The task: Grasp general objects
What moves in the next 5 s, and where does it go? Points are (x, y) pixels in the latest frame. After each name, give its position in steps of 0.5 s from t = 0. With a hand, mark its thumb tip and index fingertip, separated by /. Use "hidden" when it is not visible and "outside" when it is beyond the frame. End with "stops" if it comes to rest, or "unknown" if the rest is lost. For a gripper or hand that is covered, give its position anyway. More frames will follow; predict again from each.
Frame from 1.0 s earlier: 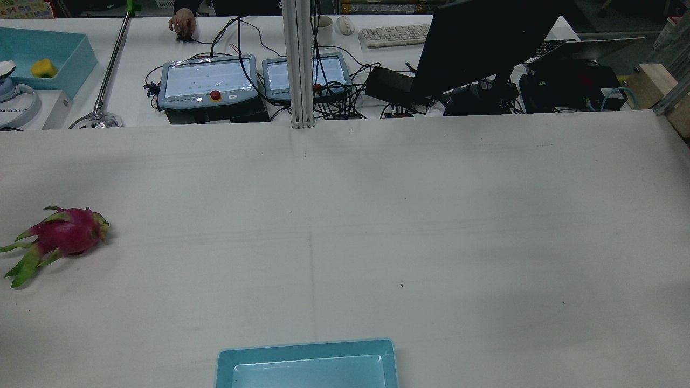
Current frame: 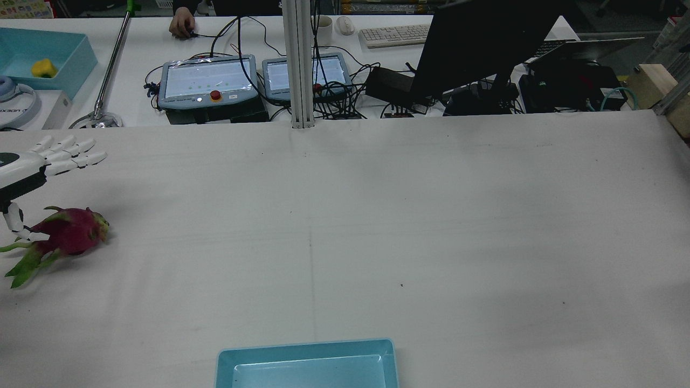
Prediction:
white five-fingered robot hand: (47, 237)/(106, 154) (78, 255)/(134, 179) (82, 257)/(133, 182) (71, 257)/(122, 185) (67, 259)/(114, 188) (66, 259)/(112, 189) (67, 261)/(111, 191) (69, 262)/(107, 191) (66, 268)/(94, 195) (62, 268)/(86, 205) (65, 262)/(74, 205)

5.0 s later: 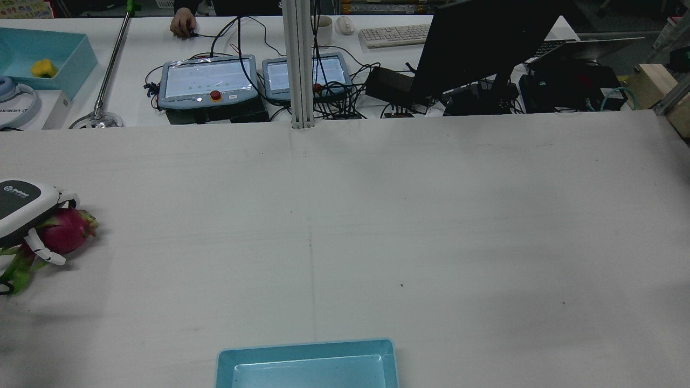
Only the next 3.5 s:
pink dragon fruit: (53, 237) (54, 234) (84, 220) (132, 211) (193, 228) (262, 263) (279, 303) (296, 343)
white five-fingered robot hand: (65, 262)/(74, 205) (69, 254)/(77, 202) (99, 239)/(106, 190) (138, 225)/(162, 182) (193, 243)/(230, 197) (259, 282)/(306, 227) (272, 326)/(322, 270) (286, 370)/(338, 312)

